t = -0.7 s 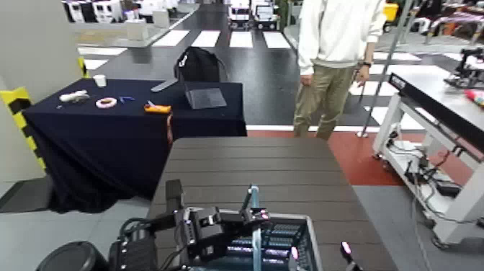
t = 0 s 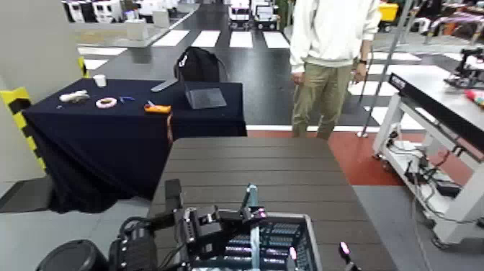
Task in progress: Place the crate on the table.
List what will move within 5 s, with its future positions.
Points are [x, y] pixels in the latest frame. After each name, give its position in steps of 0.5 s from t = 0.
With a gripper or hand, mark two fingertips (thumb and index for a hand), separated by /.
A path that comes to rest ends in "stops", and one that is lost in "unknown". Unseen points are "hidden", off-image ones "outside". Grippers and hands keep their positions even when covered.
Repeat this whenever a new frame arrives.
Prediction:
blue plastic crate with handles: [250, 255] [249, 248] [247, 242] [249, 232] [250, 225] stops
hand on the left: [302, 83]/[299, 86] outside outside outside outside outside outside outside outside outside [439, 43]/[437, 47]
hand on the right: [355, 77]/[357, 83] [329, 84]/[330, 88] [302, 90]/[304, 93] outside outside [311, 46]/[309, 50] outside outside outside outside outside
robot's left gripper: [264, 215]/[265, 213] [259, 206]/[259, 204] [258, 200]/[258, 198] [257, 185]/[258, 184] [261, 176]/[262, 175] [258, 176]/[258, 175] [257, 175]/[258, 173] [251, 183]/[256, 165] [235, 184]/[246, 161] [205, 175]/[225, 159] [172, 173]/[201, 167]
robot's right gripper: [293, 256]/[342, 249] [292, 255]/[342, 248] [300, 252]/[351, 247] [310, 253]/[363, 250] [307, 253]/[360, 250] [305, 253]/[357, 249] [303, 253]/[355, 249] [303, 253]/[355, 249] [303, 253]/[355, 250] stops

